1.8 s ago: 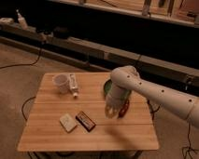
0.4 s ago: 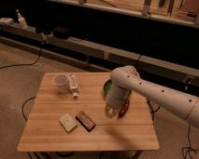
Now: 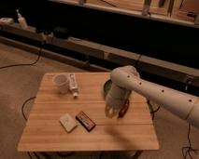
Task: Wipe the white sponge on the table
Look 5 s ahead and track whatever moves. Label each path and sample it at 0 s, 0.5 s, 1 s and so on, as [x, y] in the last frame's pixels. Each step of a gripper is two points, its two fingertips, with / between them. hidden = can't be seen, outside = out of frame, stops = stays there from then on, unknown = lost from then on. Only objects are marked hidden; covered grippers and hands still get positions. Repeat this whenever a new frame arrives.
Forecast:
robot's right gripper: [111, 118]/[108, 117] [110, 112]/[108, 111] [94, 97]/[92, 97] [92, 96]/[90, 97] [78, 98]/[69, 102] [75, 95]/[60, 107] [72, 97]/[58, 109] [69, 108]/[53, 121] [71, 112]/[55, 125] [71, 115]/[56, 128] [71, 118]/[57, 130]

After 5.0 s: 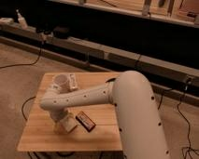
white sponge: [68, 123] [61, 123] [55, 121] [61, 119] [71, 122] [61, 131] [53, 123] [61, 118] [68, 128] [57, 134] [53, 122]
black and orange box: [86, 121] [86, 121] [86, 121] [88, 122] [90, 123] stops
robot's right gripper: [71, 118]/[57, 130] [64, 122]/[59, 126] [52, 119]/[48, 122] [61, 115]/[58, 118] [71, 120]/[66, 124] [61, 129]/[55, 137] [50, 118]/[44, 126] [60, 114]/[53, 121] [70, 123]/[63, 130] [57, 131]/[50, 140] [49, 118]/[43, 126]

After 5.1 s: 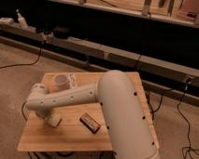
white sponge: [53, 119] [56, 126] [60, 134] [63, 136] [67, 135] [71, 134] [60, 138] [51, 126] [65, 119] [67, 128] [60, 131]
black and orange box: [90, 123] [92, 124] [94, 125] [95, 125] [95, 126] stops
robot's right gripper: [53, 115]/[47, 122] [72, 116]/[66, 122] [69, 131]/[62, 139] [48, 128]/[42, 137] [57, 115]/[51, 122] [75, 119]/[69, 125] [60, 136]/[54, 146] [47, 123]/[41, 131] [64, 113]/[58, 120] [74, 126]/[67, 134] [55, 130]/[48, 138]

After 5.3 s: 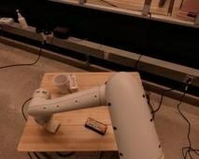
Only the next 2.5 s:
white sponge: [52, 125] [71, 117] [72, 133] [46, 134] [59, 124] [66, 118]
robot's right gripper: [50, 121]/[44, 129] [72, 114]/[66, 120] [70, 129]/[64, 137] [43, 130]/[37, 140] [54, 115]/[48, 122] [71, 119]/[65, 125]

